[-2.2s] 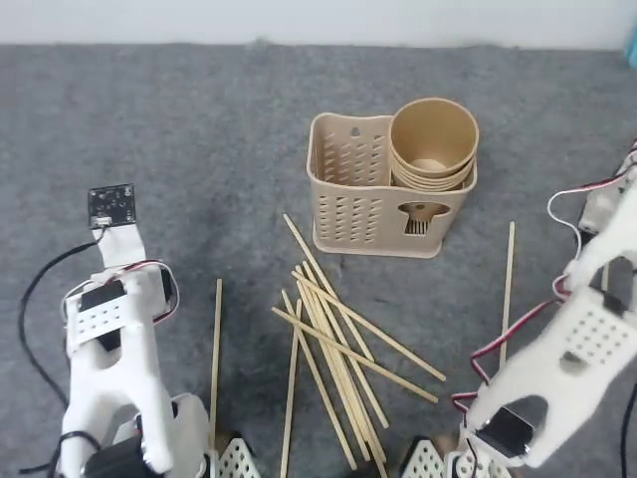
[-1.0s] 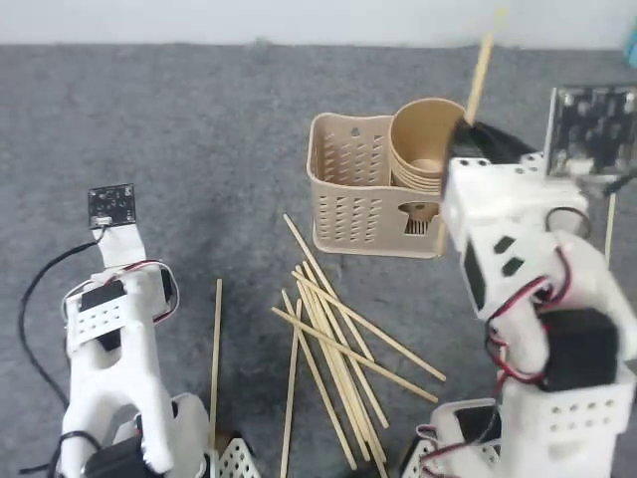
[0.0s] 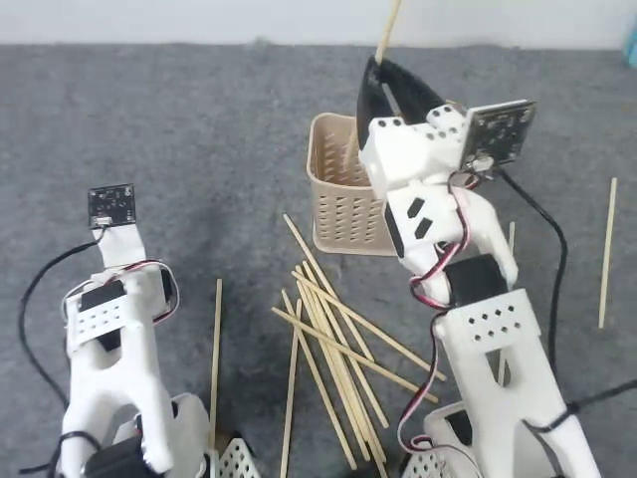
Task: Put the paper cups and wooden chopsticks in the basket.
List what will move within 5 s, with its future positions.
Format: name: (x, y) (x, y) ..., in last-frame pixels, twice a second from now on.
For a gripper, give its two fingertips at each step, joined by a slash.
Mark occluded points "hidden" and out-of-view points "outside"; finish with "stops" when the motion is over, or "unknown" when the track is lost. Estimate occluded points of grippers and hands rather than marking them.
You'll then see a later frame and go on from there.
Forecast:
wooden chopstick: (374, 80) (374, 133) (373, 160) stops
wooden chopstick: (608, 253) (608, 253) (608, 253) (608, 253) (608, 253) hidden hidden hidden (556, 209) (455, 118) (400, 72)
right gripper: (372, 57)/(384, 59) (372, 125)/(387, 123) (422, 138)/(448, 137) (566, 196)/(599, 208) (596, 233)/(624, 246) (606, 236)/(625, 246) (620, 239)/(629, 245) (625, 232)/(629, 237) (562, 171)/(573, 174) (456, 92)/(470, 96) (410, 35)/(423, 40)

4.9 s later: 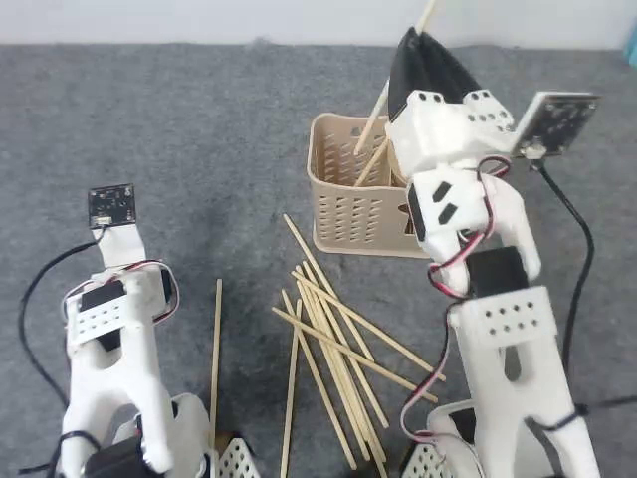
wooden chopstick: (398, 70) (405, 83) (382, 164) (377, 193) stops
wooden chopstick: hidden (506, 307) (506, 307) (506, 307) hidden (506, 307) (507, 305) (501, 303) (507, 292) (483, 246) (434, 141)
right gripper: (412, 27)/(425, 32) (404, 67)/(416, 71) (389, 87)/(418, 86) (450, 139)/(478, 142) (514, 207)/(538, 214) (511, 242)/(536, 247) (507, 254)/(528, 258) (508, 253)/(520, 257) (521, 228)/(531, 231) (508, 179)/(522, 183) (471, 90)/(489, 96)

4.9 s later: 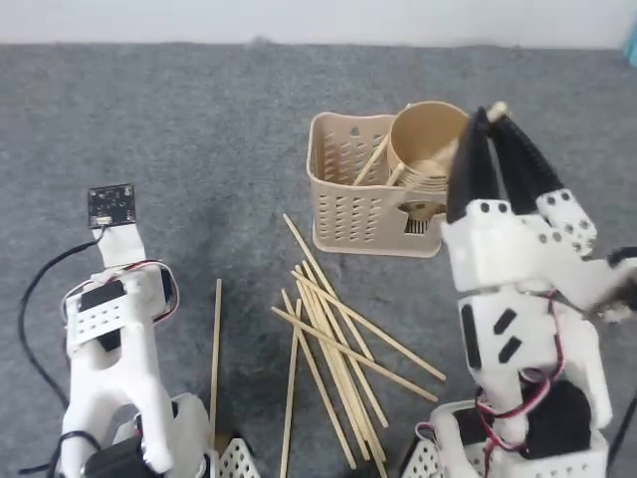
wooden chopstick: (445, 156) (389, 78) (378, 174) (336, 178) (327, 178) stops
wooden chopstick: (354, 355) (354, 355) (354, 355) (354, 355) (354, 355) (354, 355) (352, 363) (339, 381) (324, 391) (313, 395) (310, 393)
left gripper: (134, 304)/(152, 301) (134, 304)/(152, 301) (134, 304)/(152, 301) (137, 302)/(156, 299) (193, 298)/(216, 301) (248, 305)/(274, 309) (268, 315)/(291, 317) (271, 321)/(291, 324) (275, 322)/(292, 326) (277, 321)/(292, 325) (282, 313)/(295, 318)
right gripper: (482, 108)/(500, 114) (430, 18)/(447, 24) (365, 105)/(404, 101) (425, 238)/(465, 237) (460, 299)/(494, 298) (468, 315)/(495, 313) (466, 315)/(490, 313) stops

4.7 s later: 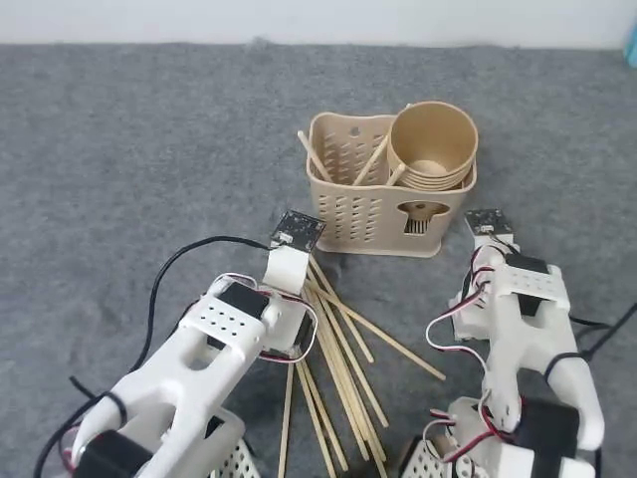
wooden chopstick: (310, 396) (311, 390) (310, 385) (309, 380) (303, 374) (273, 362) (243, 287) (216, 168) (242, 52) (287, 100) (331, 186)
wooden chopstick: (312, 381) (314, 381) (314, 381) (314, 381) (309, 382) (286, 385) stops
left gripper: (278, 321)/(292, 325) (285, 309)/(298, 314) (276, 309)/(293, 312) (268, 310)/(288, 311) (262, 308)/(283, 307) (267, 292)/(279, 292) (225, 219)/(235, 217) (173, 93)/(185, 88) (152, 2)/(175, 0) (241, 43)/(258, 37) (243, 64)/(300, 62)

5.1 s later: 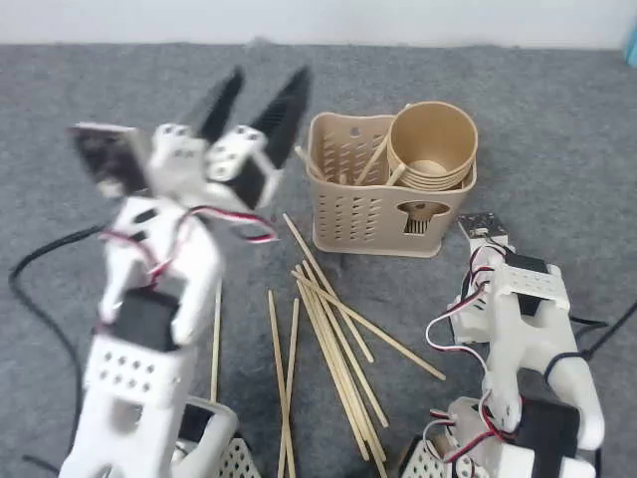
wooden chopstick: (328, 288) (328, 288) (328, 288) (327, 291) (313, 275) (285, 226) (256, 176) (208, 62) (271, 53) (313, 108) (320, 138)
left gripper: (239, 68)/(307, 66) (242, 152)/(290, 140) (252, 216)/(284, 198) (268, 235)/(287, 222) (259, 216)/(269, 209) (226, 167)/(236, 159) (194, 117)/(203, 110) (133, 12)/(146, 8) (221, 0)/(235, 0) (280, 18)/(305, 19) (248, 82)/(283, 78)

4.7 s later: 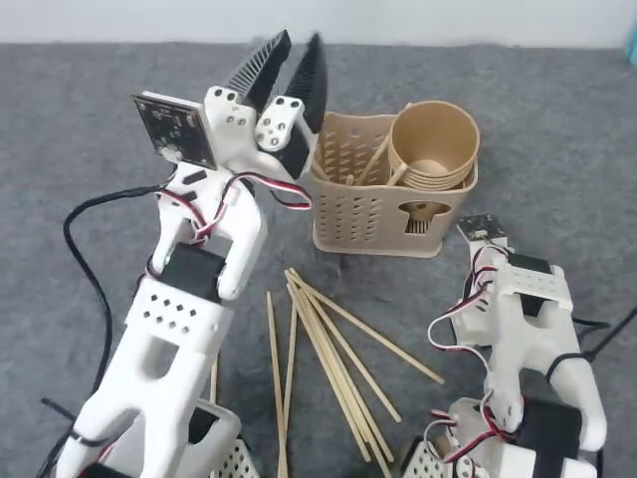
wooden chopstick: (317, 131) (322, 142) (326, 154) (330, 162) stops
wooden chopstick: (366, 328) (366, 328) (366, 328) (366, 328) (366, 329) (363, 335) (353, 295) (350, 188) (376, 116) (386, 130) (385, 156)
left gripper: (286, 30)/(317, 32) (223, 117)/(260, 109) (161, 204)/(202, 186) (109, 274)/(155, 248) (101, 273)/(149, 246) (97, 270)/(145, 244) (116, 269)/(159, 246) (123, 280)/(157, 262) (127, 287)/(160, 271) (126, 286)/(159, 270) (121, 284)/(152, 268)
right gripper: (466, 315)/(490, 313) (447, 323)/(471, 317) (427, 330)/(451, 321) (394, 332)/(417, 319) (322, 314)/(339, 299) (322, 310)/(333, 300) (322, 270)/(331, 263) (329, 129)/(345, 125) (367, 74)/(383, 73) (388, 93)/(418, 92) (356, 231)/(387, 218)

